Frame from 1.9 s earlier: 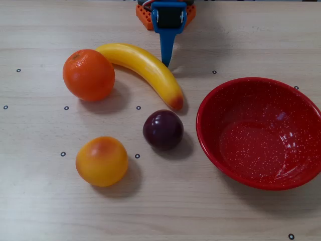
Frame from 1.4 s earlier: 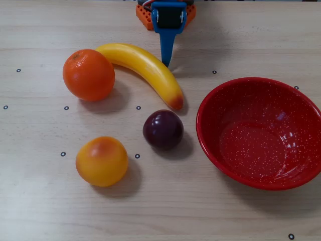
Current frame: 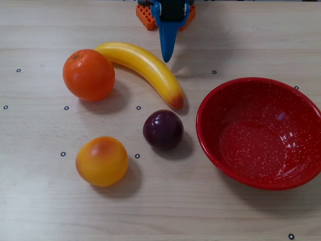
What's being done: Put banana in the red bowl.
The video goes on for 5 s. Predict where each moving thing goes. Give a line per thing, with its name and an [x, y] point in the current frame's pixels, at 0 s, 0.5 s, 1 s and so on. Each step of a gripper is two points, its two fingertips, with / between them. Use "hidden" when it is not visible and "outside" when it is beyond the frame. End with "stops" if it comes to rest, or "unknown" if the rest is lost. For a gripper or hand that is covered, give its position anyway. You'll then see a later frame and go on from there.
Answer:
yellow banana: [140, 63] [140, 63] [140, 63] [140, 63] [140, 63] [140, 63] [140, 63] [140, 64] [140, 65] [138, 69] [136, 73]
orange: [89, 75] [89, 75] [89, 75] [89, 75] [89, 75] [89, 75] [89, 75] [89, 75] [89, 75] [70, 119] [46, 174]
yellow peach: [102, 161] [102, 161] [102, 161] [102, 161] [102, 161] [102, 161] [102, 161] [102, 161] [102, 161] [101, 177] [100, 197]
blue gripper: [166, 61]/[167, 62] [163, 52]/[166, 57] [154, 46]/[156, 51] [145, 46]/[144, 55] [141, 48]/[137, 64] [143, 49]/[139, 68] [146, 53]/[141, 77] [148, 57]/[144, 86] [149, 65]/[144, 94] [148, 68]/[145, 94] [148, 69]/[145, 93]

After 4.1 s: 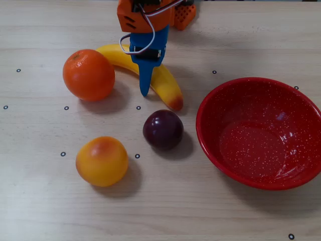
yellow banana: [139, 65] [138, 69] [136, 74] [134, 74] [131, 68] [133, 58] [176, 44] [231, 30] [257, 56] [267, 105] [267, 119]
orange: [89, 75] [65, 130] [42, 185] hidden hidden hidden hidden hidden hidden hidden hidden
yellow peach: [102, 161] [101, 181] [100, 201] [66, 228] [24, 235] [4, 231] hidden hidden hidden hidden hidden
blue gripper: [149, 67]/[144, 95] [148, 68]/[145, 94] [148, 69]/[145, 92] [146, 68]/[144, 91] [143, 63]/[141, 85] [148, 55]/[146, 77] [184, 44]/[189, 64] [230, 32]/[245, 50] [252, 50]/[272, 72] [261, 92]/[290, 113] [256, 104]/[290, 125]

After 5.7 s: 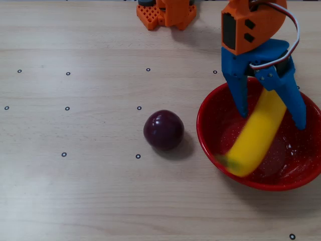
yellow banana: [264, 125] [265, 120] [267, 115] stops
blue gripper: [244, 116]/[302, 129] [239, 115]/[294, 129] [235, 97]/[241, 98] [207, 71]/[210, 71] [170, 59]/[172, 60] [168, 60]/[169, 61] [167, 66]/[168, 68] [168, 67]/[169, 69] [170, 67]/[171, 69] [171, 67]/[171, 69] [172, 67]/[173, 69]

